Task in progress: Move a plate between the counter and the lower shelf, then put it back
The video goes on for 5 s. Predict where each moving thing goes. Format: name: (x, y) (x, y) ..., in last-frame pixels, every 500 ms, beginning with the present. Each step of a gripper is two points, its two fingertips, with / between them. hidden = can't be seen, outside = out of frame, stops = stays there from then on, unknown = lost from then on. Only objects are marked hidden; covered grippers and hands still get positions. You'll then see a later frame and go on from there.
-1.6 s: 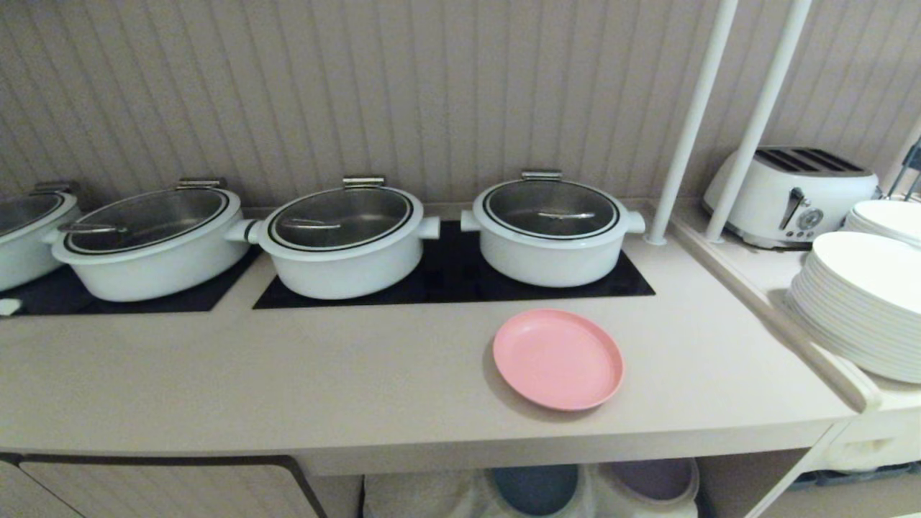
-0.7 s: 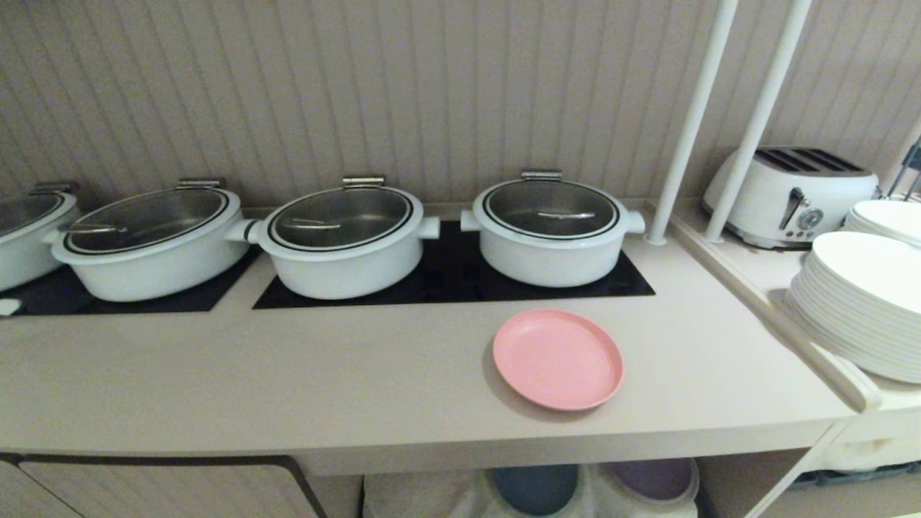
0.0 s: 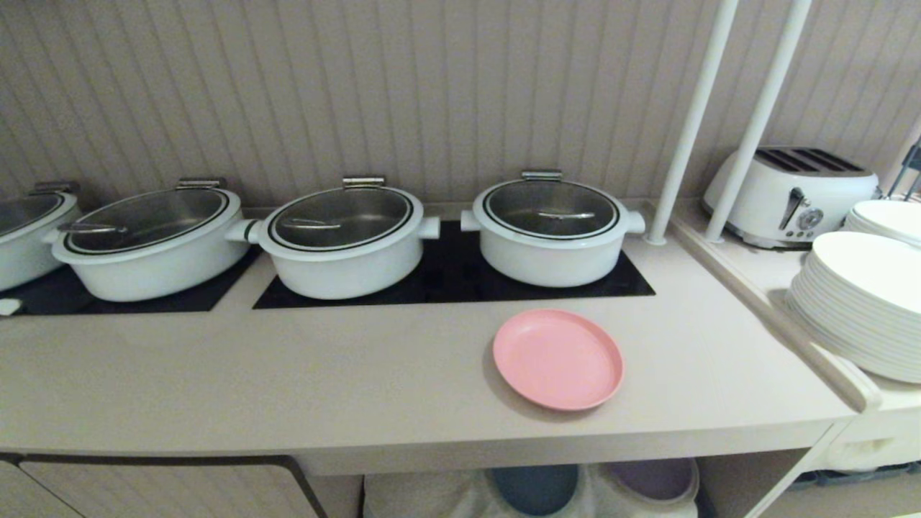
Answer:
robot's right gripper: outside outside (859, 377)/(862, 376) (811, 410)/(813, 409) (789, 435)/(792, 434) (684, 363)/(686, 362) (654, 373)/(674, 370) (623, 367)/(672, 361) (598, 359)/(657, 356) (585, 361)/(647, 361) (580, 362)/(641, 362)

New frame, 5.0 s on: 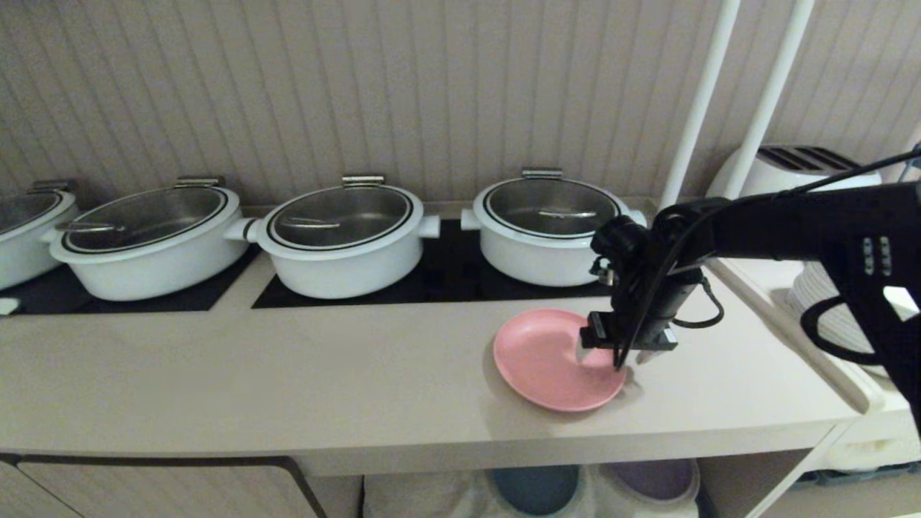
pink plate: (558, 360) (558, 360) (558, 360) (554, 362) (549, 368) (555, 369) (573, 375) (590, 380) (607, 393) (637, 431) (676, 481)
robot's right gripper: (580, 362)/(641, 362) (578, 365)/(641, 367) (582, 367)/(635, 368) (606, 366)/(610, 366) (609, 366)/(614, 366) (613, 361)/(617, 361) (636, 368)/(639, 368) (660, 370)/(664, 371) (676, 381)/(681, 382) (711, 420)/(716, 421) (768, 485)/(773, 486)

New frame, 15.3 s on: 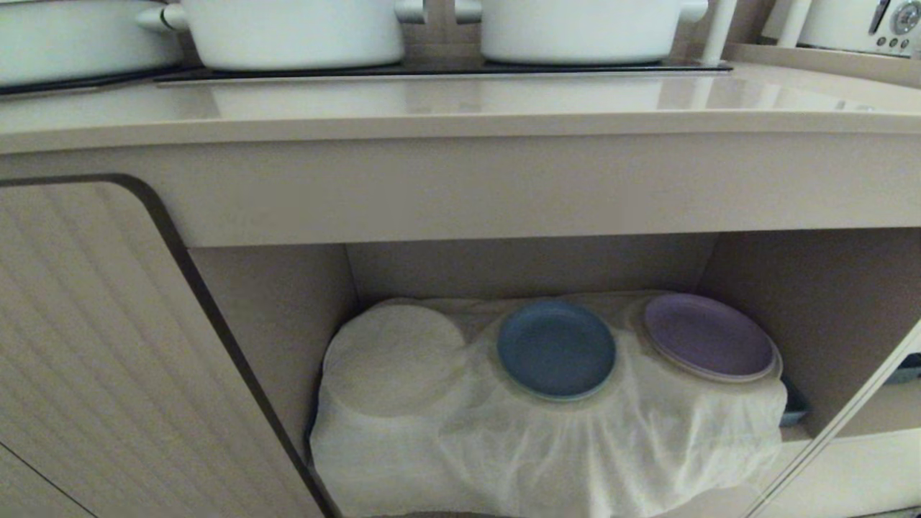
pink plate: hidden hidden hidden hidden hidden hidden hidden (708, 516) (707, 515) (686, 498) (665, 482)

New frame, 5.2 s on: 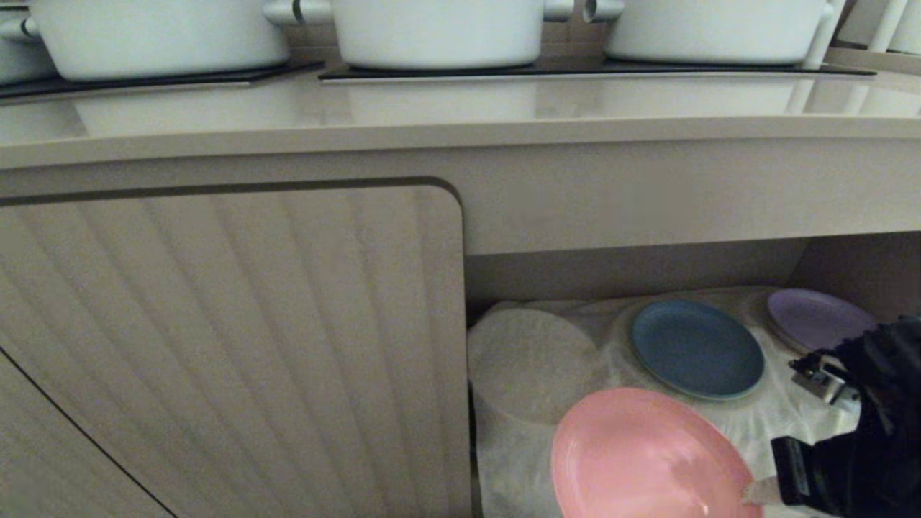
pink plate: (656, 475) (623, 441) (590, 406) (567, 380) (558, 371) (550, 367) stops
robot's right gripper: (749, 500)/(754, 502) (694, 455)/(698, 457) (655, 416)/(659, 418) (630, 398)/(634, 400) (616, 385)/(619, 387) (608, 384)/(611, 386) (600, 382)/(603, 384) (600, 385)/(603, 387) (600, 385)/(603, 387) (588, 377)/(615, 394) (583, 373)/(627, 400)

